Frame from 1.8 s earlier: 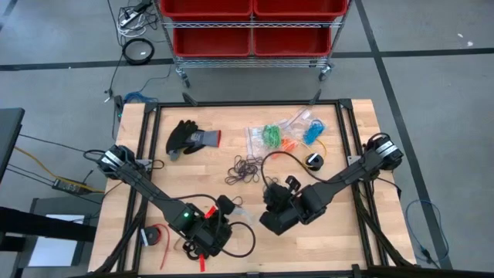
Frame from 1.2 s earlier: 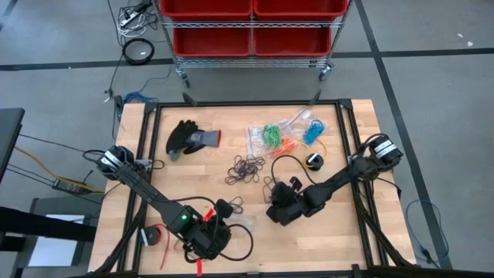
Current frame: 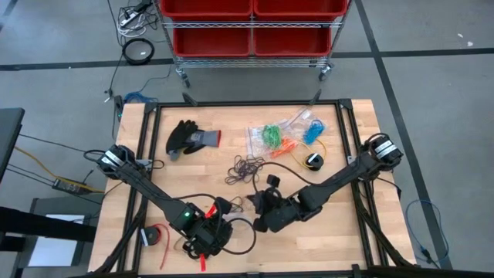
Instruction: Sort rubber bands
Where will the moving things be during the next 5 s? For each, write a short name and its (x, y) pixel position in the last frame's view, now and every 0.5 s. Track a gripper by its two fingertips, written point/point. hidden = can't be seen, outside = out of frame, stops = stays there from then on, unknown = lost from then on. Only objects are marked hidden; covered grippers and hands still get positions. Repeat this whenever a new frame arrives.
dark rubber band: (249, 201) (234, 209) (232, 216) (230, 221) (230, 224) (229, 227) stops
dark rubber band: (234, 204) (234, 204) (234, 204) (234, 204) (234, 204) (234, 204) (234, 204) (234, 204) (234, 204) (243, 196) (253, 191)
dark rubber band: (234, 209) (234, 209) (234, 209) (234, 209) (234, 209) (234, 209) (234, 209) (234, 209) (235, 208) (245, 200) (254, 198)
robot's right gripper: (249, 197)/(249, 197) (235, 207)/(235, 207) (230, 210)/(230, 210) (235, 217)/(235, 217) (237, 220)/(237, 220) (239, 223)/(239, 223) (240, 222)/(241, 216) (256, 214)/(258, 208) (243, 215)/(244, 209) (250, 203)/(250, 202) (276, 186)/(276, 186)

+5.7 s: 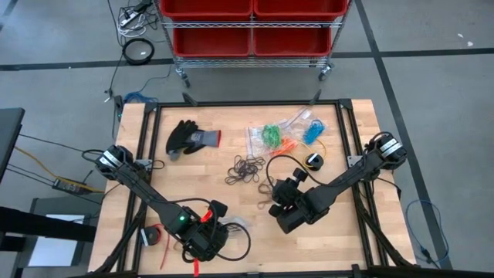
dark rubber band: (267, 187) (268, 186) (268, 186) (266, 188) (259, 192) (251, 198) (244, 204) (236, 212) (233, 215) (232, 220) (231, 225)
robot's right gripper: (274, 186)/(277, 180) (267, 192)/(270, 187) (270, 183)/(273, 179) (267, 183)/(267, 182) (259, 184)/(259, 184) (247, 189)/(247, 189) (243, 196)/(243, 196) (233, 208)/(233, 208) (231, 213)/(231, 213) (231, 214)/(231, 214) (229, 220)/(229, 220)

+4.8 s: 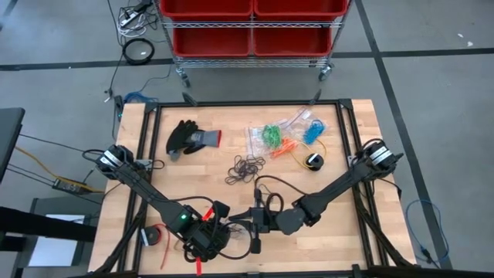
dark rubber band: (231, 224) (232, 227) (233, 230) (234, 233) (234, 233) (234, 233) (234, 233) (233, 234) (233, 235) (233, 237) (234, 239)
dark rubber band: (265, 197) (265, 197) (265, 197) (265, 197) (262, 195) (259, 192) (255, 194) (246, 211) (237, 228) (236, 233) (236, 236)
robot's right gripper: (229, 218)/(229, 218) (235, 217)/(235, 217) (238, 224)/(239, 221) (252, 221)/(255, 212) (270, 210)/(275, 202) (263, 199)/(269, 191) (261, 194)/(261, 194) (255, 208)/(255, 208) (233, 225)/(233, 225) (234, 231)/(234, 231) (238, 232)/(238, 231)

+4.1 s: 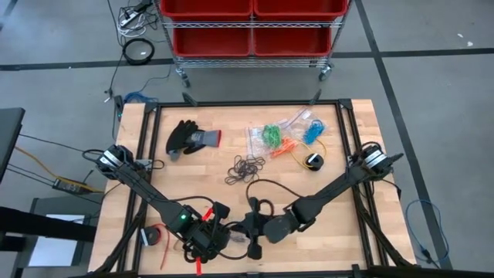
dark rubber band: (254, 164) (254, 164) (254, 164) (254, 164) (254, 164) (254, 167) (254, 172) (253, 177) (251, 208) (249, 210) (248, 215)
robot's right gripper: (231, 227)/(231, 227) (236, 231)/(236, 231) (238, 234)/(238, 230) (240, 234)/(242, 224) (267, 209)/(271, 202) (263, 192)/(267, 186) (252, 185)/(256, 179) (258, 186)/(258, 186) (256, 198)/(256, 198) (253, 209)/(253, 209) (253, 211)/(253, 211)

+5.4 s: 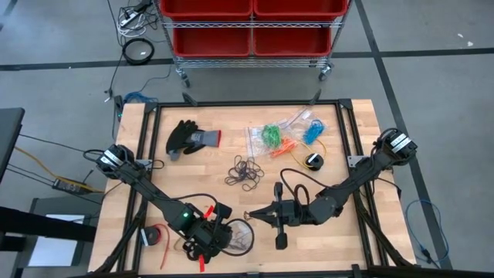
clear plastic zip bag: (238, 236) (238, 236) (238, 237) (238, 237) (238, 237) (235, 231) (232, 224) (229, 225) (229, 226) stops
dark rubber band: (236, 241) (236, 241) (236, 241) (236, 241) (236, 241) (232, 233) (227, 225) (224, 225) stops
dark rubber band: (238, 241) (238, 241) (238, 241) (238, 241) (238, 241) (234, 232) (228, 224) (226, 224) stops
dark rubber band: (239, 239) (239, 239) (239, 239) (239, 239) (239, 239) (235, 232) (230, 225) (227, 225) stops
dark rubber band: (248, 216) (241, 225) (236, 230) (236, 232) (236, 233) (233, 228) (229, 223) (226, 223) stops
pile of dark rubber bands: (245, 173) (245, 173) (245, 173) (245, 173) (245, 173) (245, 173) (245, 173) (245, 173) (245, 173) (247, 174) (261, 188)
robot's left gripper: (226, 235)/(226, 235) (226, 235)/(226, 236) (226, 235)/(226, 236) (226, 236)/(226, 236) (226, 236)/(226, 236) (226, 233)/(226, 233) (219, 220)/(219, 220) (217, 223)/(217, 223) (217, 224)/(217, 224) stops
robot's right gripper: (250, 215)/(250, 214) (245, 221)/(245, 221) (236, 228)/(236, 228) (240, 225)/(240, 225) (242, 228)/(243, 225) (242, 228)/(243, 221) (256, 215)/(258, 208) (260, 193)/(263, 188) (247, 180)/(249, 175) (247, 180)/(247, 180) (270, 201)/(270, 201)

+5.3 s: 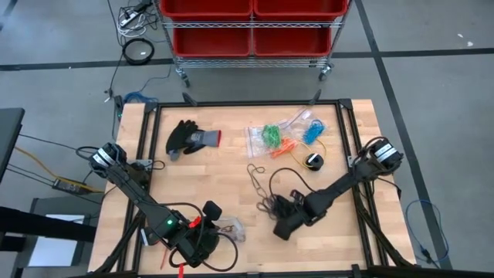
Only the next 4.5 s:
dark rubber band: (255, 175) (252, 175) (252, 175) (252, 175) (252, 175) (252, 175) (252, 176) (248, 182) (237, 200) (233, 206)
robot's right gripper: (281, 216)/(281, 216) (280, 216)/(280, 215) (274, 223)/(277, 216) (269, 215)/(271, 209) (260, 185)/(264, 179) (257, 175)/(260, 171) (259, 174)/(259, 174) (258, 178)/(258, 178) (241, 199)/(241, 199) (236, 210)/(236, 210)

